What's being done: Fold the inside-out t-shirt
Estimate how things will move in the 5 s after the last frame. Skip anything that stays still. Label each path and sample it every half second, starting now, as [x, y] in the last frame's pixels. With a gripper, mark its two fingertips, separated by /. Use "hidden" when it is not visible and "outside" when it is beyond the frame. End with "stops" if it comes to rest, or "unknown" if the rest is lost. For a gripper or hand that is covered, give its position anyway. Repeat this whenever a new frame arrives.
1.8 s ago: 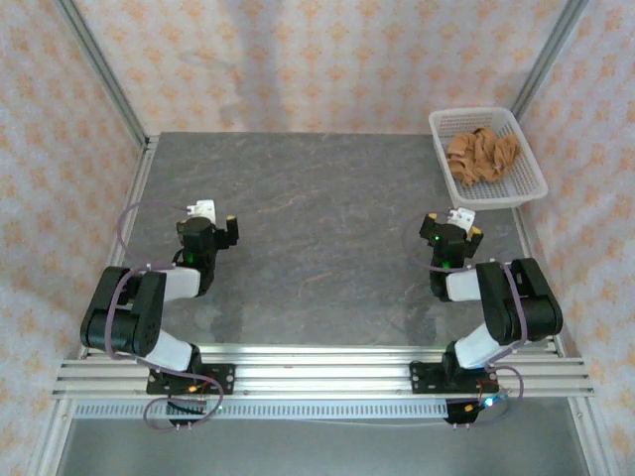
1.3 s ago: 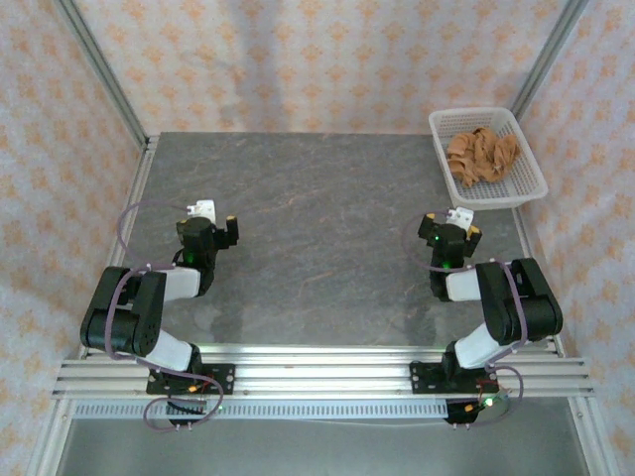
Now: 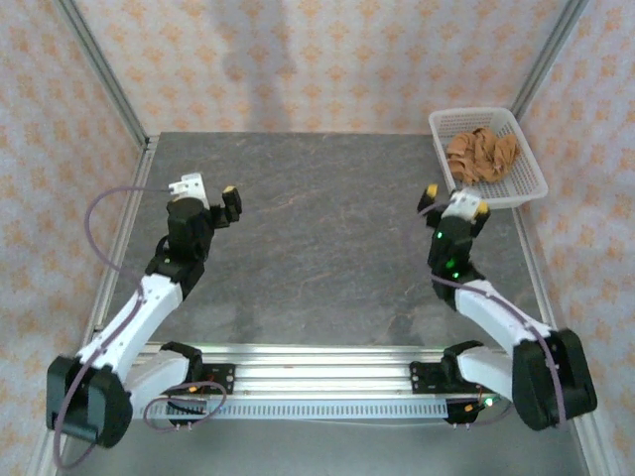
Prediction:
orange-brown t-shirt: [482, 156] [482, 156] [482, 157] [478, 152] [470, 146] [456, 114] [381, 179] [320, 231] stops
robot's left gripper: [190, 196]/[228, 190] [194, 238]/[227, 222] [195, 239]/[227, 224] [195, 239]/[228, 224] [195, 224]/[224, 206] [196, 230]/[223, 215] [202, 233]/[229, 219] [237, 269]/[258, 258] [282, 292]/[295, 289] [298, 283]/[312, 280] [292, 287]/[307, 283]
robot's right gripper: [437, 190]/[475, 202] [466, 145]/[493, 172] [464, 159]/[474, 183] [467, 160]/[467, 160] [483, 95]/[483, 95] [463, 13]/[463, 13] [293, 95]/[315, 104] [373, 198]/[398, 207] [398, 233]/[418, 245] [396, 227]/[417, 240] [397, 226]/[418, 239]

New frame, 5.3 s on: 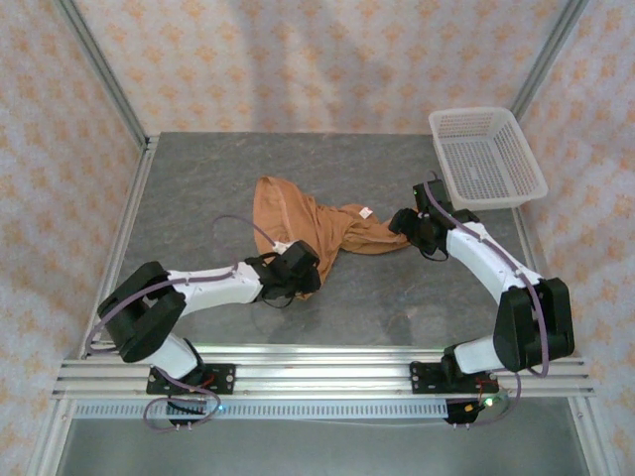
orange-brown t-shirt: [320, 231] [320, 231] [320, 231] [320, 231] [320, 230] [322, 220] [321, 196] [321, 196] [329, 224] [329, 233] [324, 229]
robot's left gripper: [301, 283]/[314, 279] [292, 286]/[309, 282] [300, 281]/[314, 278] [297, 284]/[312, 281] [304, 280]/[305, 280] [281, 235]/[282, 235] [211, 143]/[211, 143] [178, 122]/[178, 122] [217, 147]/[237, 140] [276, 198]/[295, 195] [268, 227]/[284, 223]
robot's right gripper: [397, 227]/[418, 240] [400, 226]/[421, 239] [399, 226]/[420, 239] [399, 227]/[420, 239] [399, 229]/[419, 242] [403, 219]/[403, 219] [443, 126]/[443, 126] [460, 109]/[460, 109] [377, 108]/[396, 122] [364, 206]/[386, 216] [383, 262]/[404, 275]

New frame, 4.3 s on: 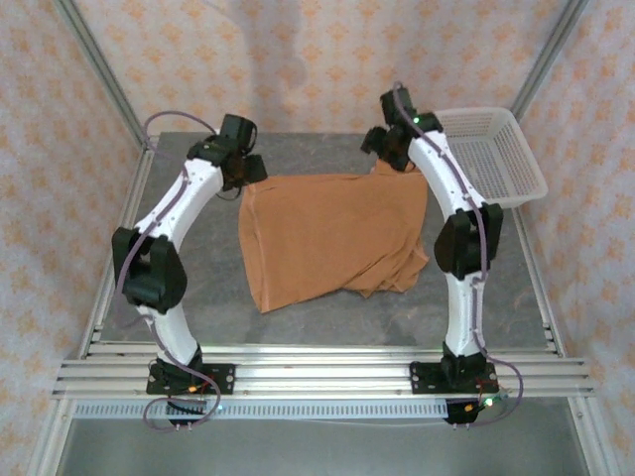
orange-brown t-shirt: [331, 234] [326, 231] [321, 227] [308, 224] [301, 216] [303, 223] [303, 223] [298, 242] [296, 253] [296, 250] [297, 241]
robot's left gripper: [235, 179]/[257, 173] [278, 229]/[295, 226] [257, 223]/[273, 218] [243, 226]/[258, 220] [223, 228]/[236, 221] [231, 233]/[249, 227] [243, 241]/[262, 236] [290, 268]/[307, 263] [268, 199]/[286, 192] [268, 198]/[283, 190] [252, 190]/[266, 181]
robot's right gripper: [369, 149]/[391, 161] [378, 252]/[399, 263] [380, 269]/[391, 277] [371, 263]/[371, 263] [408, 235]/[408, 235] [384, 235]/[406, 245] [357, 220]/[373, 229] [291, 170]/[304, 180] [332, 156]/[350, 168] [351, 175]/[370, 184] [368, 181]/[368, 181]

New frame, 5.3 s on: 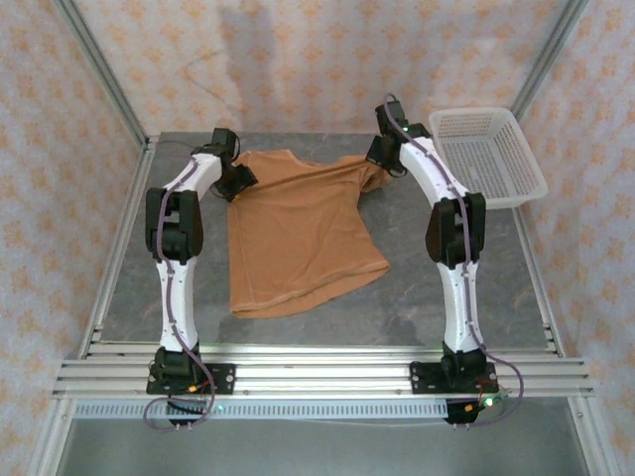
robot's left gripper: [237, 196]/[251, 186] [246, 210]/[265, 202] [269, 268]/[287, 263] [269, 267]/[287, 261] [280, 261]/[300, 260] [279, 261]/[299, 260] [278, 260]/[298, 260] [279, 262]/[300, 263] [282, 260]/[302, 263] [316, 265]/[337, 285] [322, 254]/[331, 263]
robot's right gripper: [382, 162]/[382, 162] [374, 182]/[394, 189] [363, 255]/[379, 260] [363, 255]/[367, 257] [365, 251]/[368, 252] [361, 252]/[372, 256] [365, 256]/[368, 257] [364, 254]/[369, 256] [367, 254]/[367, 254] [363, 233]/[363, 233] [374, 219]/[374, 219]

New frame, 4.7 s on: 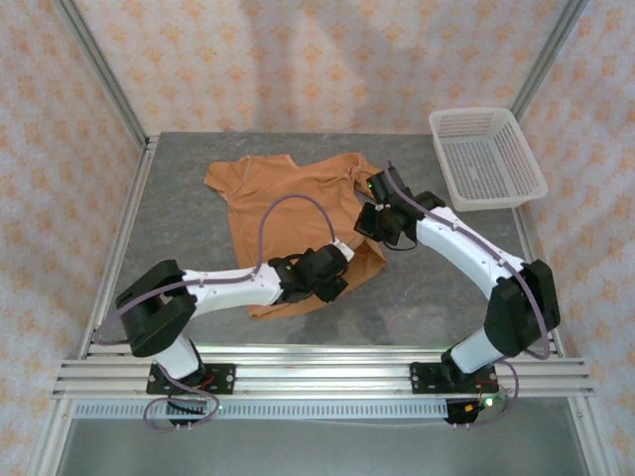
orange-brown t-shirt: [303, 227] [310, 226] [318, 224] [325, 223] [330, 224] [330, 221] [330, 217] [325, 215] [319, 219] [333, 229] [343, 227]
robot's left gripper: [318, 260]/[338, 280] [303, 250]/[311, 256] [284, 250]/[285, 250] [347, 243]/[347, 243] [363, 233]/[364, 233] [357, 210]/[357, 210] [382, 204]/[383, 203] [352, 195]/[353, 195] [292, 179]/[293, 179] [273, 210]/[273, 210] [275, 215]/[279, 212]
robot's right gripper: [364, 230]/[364, 230] [387, 216]/[387, 216] [393, 216]/[393, 216] [408, 201]/[409, 202] [386, 259]/[386, 259] [341, 236]/[345, 240] [301, 187]/[317, 206] [294, 184]/[306, 199] [303, 207]/[304, 207] [338, 176]/[339, 177] [362, 174]/[362, 174]

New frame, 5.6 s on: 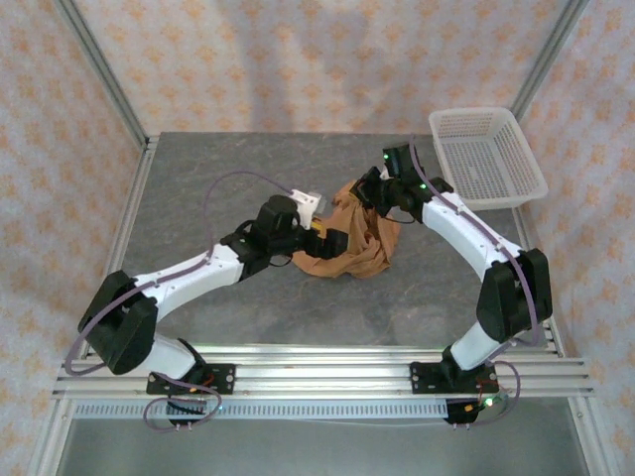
orange-brown t-shirt: [352, 237] [353, 235] [345, 232] [336, 237] [335, 232] [326, 218] [323, 217] [322, 218] [324, 218] [327, 216] [330, 212]
robot's left gripper: [321, 227]/[347, 236] [356, 225]/[369, 229] [337, 194]/[338, 195] [338, 203]/[338, 203] [335, 198]/[335, 198] [317, 147]/[318, 147] [319, 168]/[319, 168] [318, 171]/[319, 170] [317, 172]/[317, 172] stops
robot's right gripper: [352, 193]/[353, 193] [354, 191]/[354, 192] [371, 205]/[387, 216] [355, 233]/[370, 245] [341, 230]/[346, 235] [344, 258]/[344, 258] [351, 238]/[356, 241] [332, 210]/[332, 210] [353, 201]/[353, 201] [316, 209]/[329, 218] [313, 207]/[315, 208]

